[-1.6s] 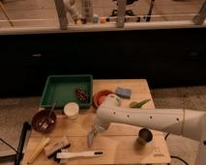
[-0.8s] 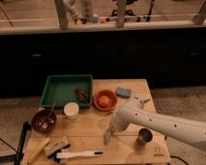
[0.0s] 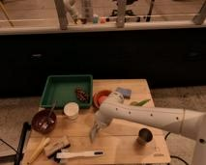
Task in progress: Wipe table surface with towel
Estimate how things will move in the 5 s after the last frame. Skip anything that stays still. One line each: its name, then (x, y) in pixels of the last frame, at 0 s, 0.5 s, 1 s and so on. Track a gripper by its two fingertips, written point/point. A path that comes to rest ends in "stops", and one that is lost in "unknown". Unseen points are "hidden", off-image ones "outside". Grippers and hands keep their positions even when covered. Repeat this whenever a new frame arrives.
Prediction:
grey towel: (93, 134) (99, 137) (105, 136) (100, 133) (95, 138) (96, 139) (98, 134) (95, 133) (95, 137) (101, 134) (100, 130)
robot's right gripper: (97, 130)/(96, 129) (96, 135)/(96, 134) (109, 133)/(108, 132) (104, 128)/(103, 127) (95, 134)/(94, 133) (105, 139)/(105, 138) (109, 129)/(109, 128) (96, 128)/(95, 127) (94, 134)/(93, 133) (107, 130)/(106, 129) (101, 125)/(101, 124)

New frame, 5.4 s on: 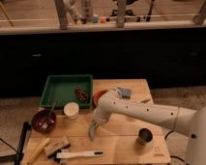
grey towel: (92, 132) (99, 138) (102, 130) (102, 127) stops
robot's right gripper: (94, 129)/(93, 128) (101, 135)/(100, 134) (104, 126)/(103, 125) (104, 124)/(104, 123) stops

